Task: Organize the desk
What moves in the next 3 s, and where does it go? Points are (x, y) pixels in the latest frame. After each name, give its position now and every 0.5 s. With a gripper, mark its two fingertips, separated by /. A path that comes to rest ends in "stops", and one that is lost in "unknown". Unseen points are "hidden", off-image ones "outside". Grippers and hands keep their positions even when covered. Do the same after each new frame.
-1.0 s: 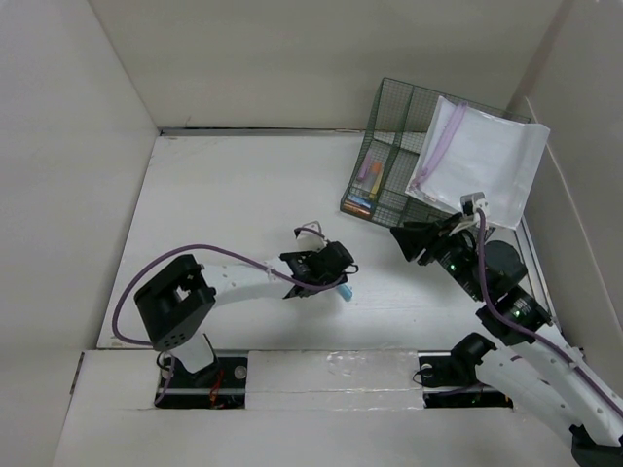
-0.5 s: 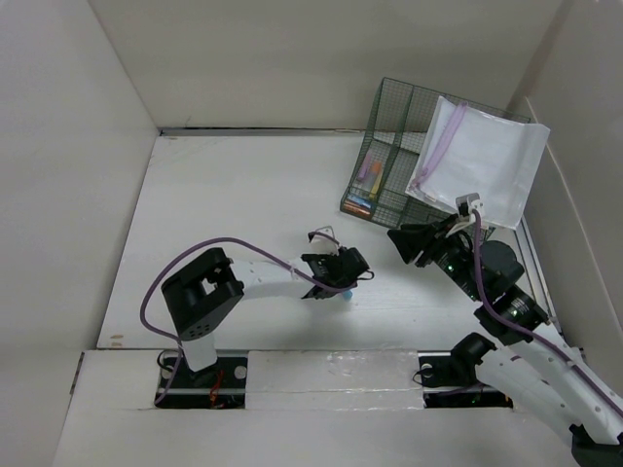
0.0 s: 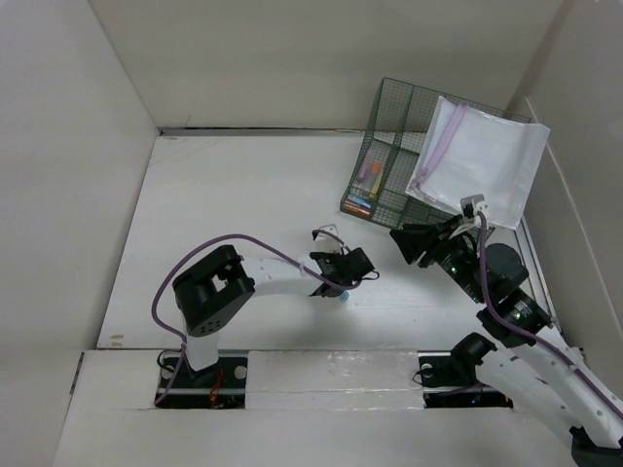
blue highlighter: (337, 288) hidden (335, 204) (367, 154) (371, 179) stops
robot's left gripper: (328, 280)/(338, 278) (325, 278)/(331, 277) (336, 193)/(343, 192) (374, 136)/(379, 137) (365, 133)/(391, 140) (331, 143)/(366, 150) (244, 198)/(278, 196)
robot's right gripper: (391, 229)/(402, 224) (412, 224)/(423, 221) (409, 223)/(421, 220) (406, 225)/(418, 222) (404, 226)/(416, 223) (402, 227)/(416, 223) (406, 229)/(430, 217)

